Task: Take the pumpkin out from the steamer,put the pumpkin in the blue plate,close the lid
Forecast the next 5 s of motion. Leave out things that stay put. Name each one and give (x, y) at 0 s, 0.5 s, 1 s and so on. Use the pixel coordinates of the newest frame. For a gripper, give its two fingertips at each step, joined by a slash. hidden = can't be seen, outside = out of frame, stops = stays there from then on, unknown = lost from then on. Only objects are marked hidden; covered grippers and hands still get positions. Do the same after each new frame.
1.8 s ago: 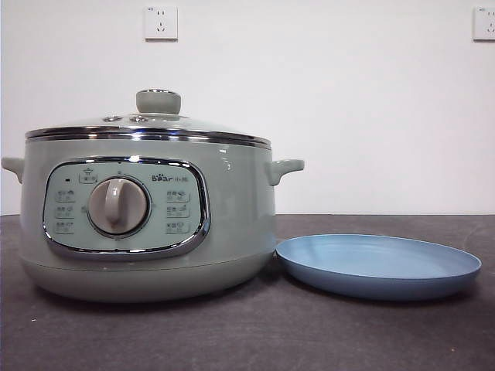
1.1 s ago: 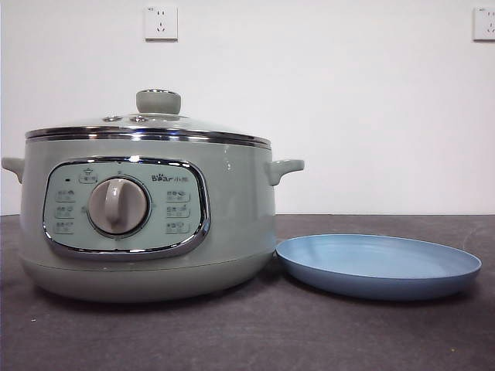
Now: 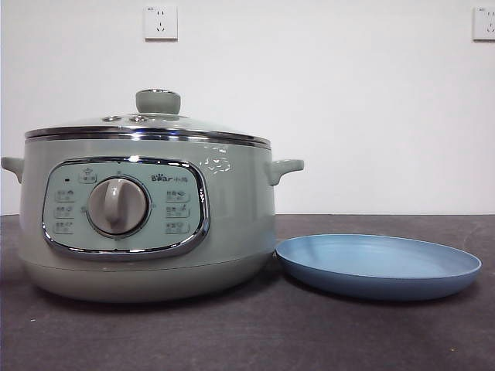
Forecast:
glass steamer lid with knob: (148, 123) (148, 123) (148, 123) (148, 123) (148, 123) (148, 123) (149, 123) (149, 119) (124, 52) hidden hidden
left gripper: outside outside outside (46, 14)/(64, 0) (109, 50)/(141, 30) (145, 101)/(193, 86) (144, 111)/(188, 104) (144, 105)/(181, 102) outside outside outside
right gripper: outside outside outside outside outside outside outside (473, 0)/(491, 6) (413, 0)/(440, 20) (283, 7)/(331, 59) (159, 82)/(223, 109)

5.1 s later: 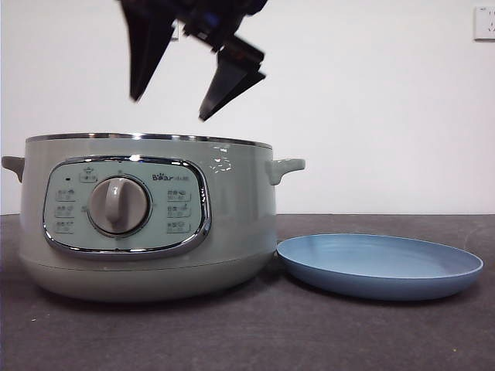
glass steamer lid with knob: hidden hidden hidden hidden hidden hidden hidden (91, 28) (127, 79) (148, 111) (151, 121)
orange pumpkin: hidden hidden hidden (383, 77) (416, 161) (374, 229) (378, 245) stops
left gripper: outside outside outside outside outside outside outside outside (140, 77)/(179, 79) (146, 92)/(183, 93) (148, 105)/(183, 104)
right gripper: (135, 100)/(202, 120) (132, 218)/(205, 222) (245, 114)/(315, 109) (344, 84)/(417, 73) (374, 168)/(453, 155) (336, 234)/(408, 225) (334, 242)/(412, 237) (338, 124)/(416, 136) (391, 25)/(446, 41) (415, 0)/(460, 14) (415, 0)/(460, 13)

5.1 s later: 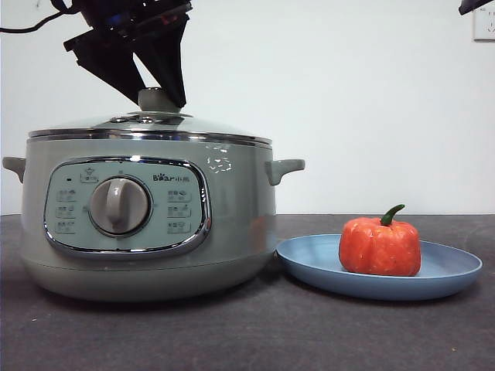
left gripper: (147, 107)/(183, 107) (145, 107)/(181, 107) (144, 108)/(184, 106) (133, 99)/(187, 87) (97, 34)/(145, 19) (43, 2)/(88, 0) (14, 48)/(39, 0) outside outside outside outside
right gripper: (415, 0)/(460, 13) (421, 0)/(465, 18) (424, 0)/(467, 20) (426, 0)/(468, 20) (429, 0)/(470, 13) outside outside outside outside outside outside

